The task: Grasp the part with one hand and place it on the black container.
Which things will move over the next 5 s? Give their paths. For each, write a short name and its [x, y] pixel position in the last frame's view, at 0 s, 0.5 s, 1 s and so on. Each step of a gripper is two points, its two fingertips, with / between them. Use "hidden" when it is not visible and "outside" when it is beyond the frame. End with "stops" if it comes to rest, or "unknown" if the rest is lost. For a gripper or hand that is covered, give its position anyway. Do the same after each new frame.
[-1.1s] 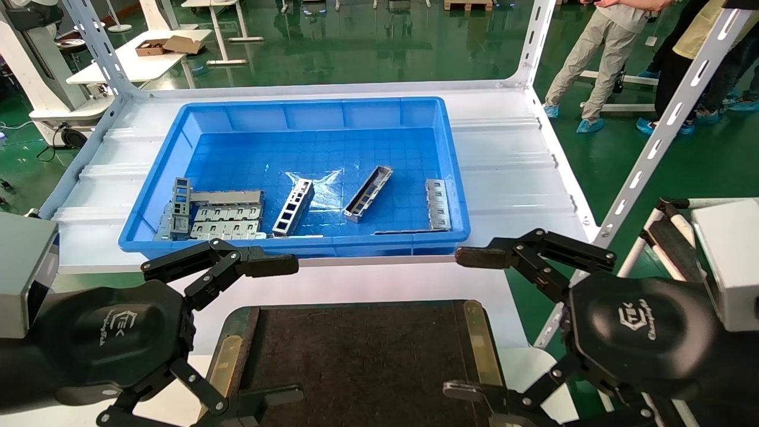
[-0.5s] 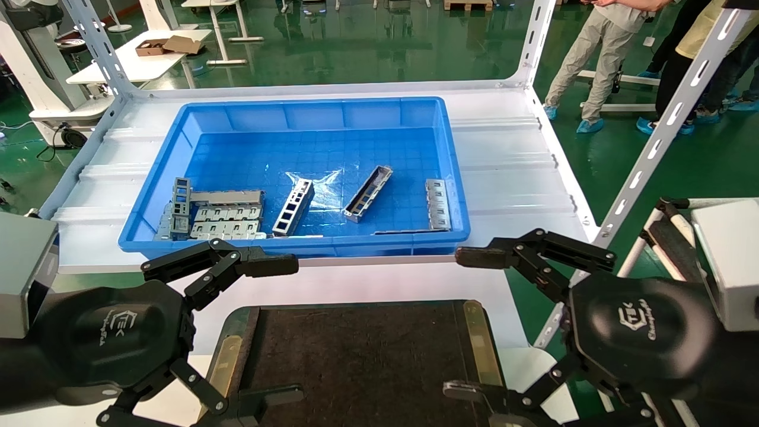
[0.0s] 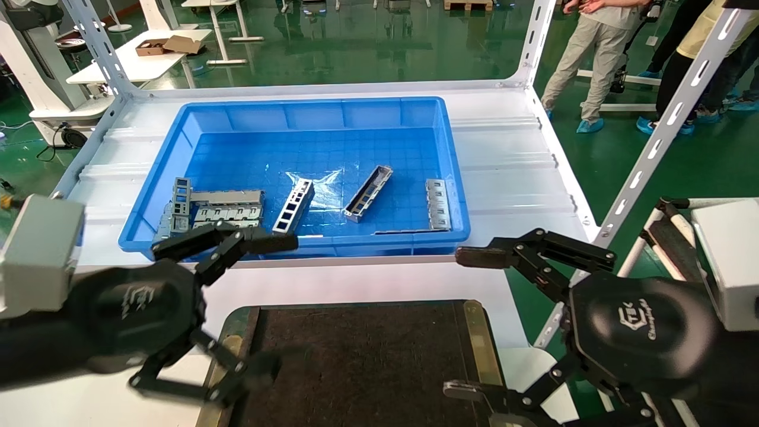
silver metal bracket: [368, 193] [368, 193] [368, 193] [368, 193] [368, 193] [368, 193] [366, 191] [379, 151] [405, 217] [419, 278] [387, 319]
robot's left gripper: [297, 338]/[287, 249] [356, 255]/[332, 198] [392, 195]/[361, 162] [386, 183]/[353, 160] [379, 190]/[345, 169] [377, 198]/[348, 180] [373, 195]/[355, 184] [390, 157]/[381, 152] [428, 157]/[420, 151] [406, 296]/[399, 287] [366, 366]/[357, 362]
robot's right gripper: [455, 390]/[455, 254] [455, 390]/[455, 254] [455, 390]/[455, 254] [455, 390]/[455, 254] [455, 389]/[455, 255] [446, 376]/[448, 263] [433, 345]/[435, 284] [429, 321]/[430, 304] stops

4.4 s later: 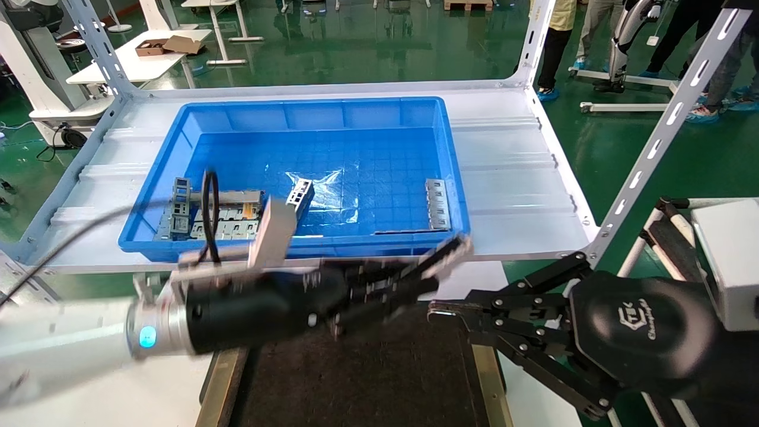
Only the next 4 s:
silver metal bracket: [426, 270] [393, 311] [361, 351] [359, 348] [358, 346] [357, 353] [365, 358] stops
robot's left gripper: [414, 265]/[407, 256] [371, 364]/[363, 358] [364, 352]/[355, 351] [368, 340]/[359, 341] [363, 344]/[355, 346] [361, 353]/[353, 355] [368, 347]/[356, 351] [377, 339]/[353, 341] [369, 348]/[339, 341]
robot's right gripper: [429, 316]/[429, 309] [429, 316]/[429, 309] [429, 316]/[429, 309] [429, 316]/[429, 309] [429, 316]/[429, 309] [429, 316]/[429, 309] [429, 325]/[430, 301] [436, 352]/[437, 278] [449, 380]/[450, 260]

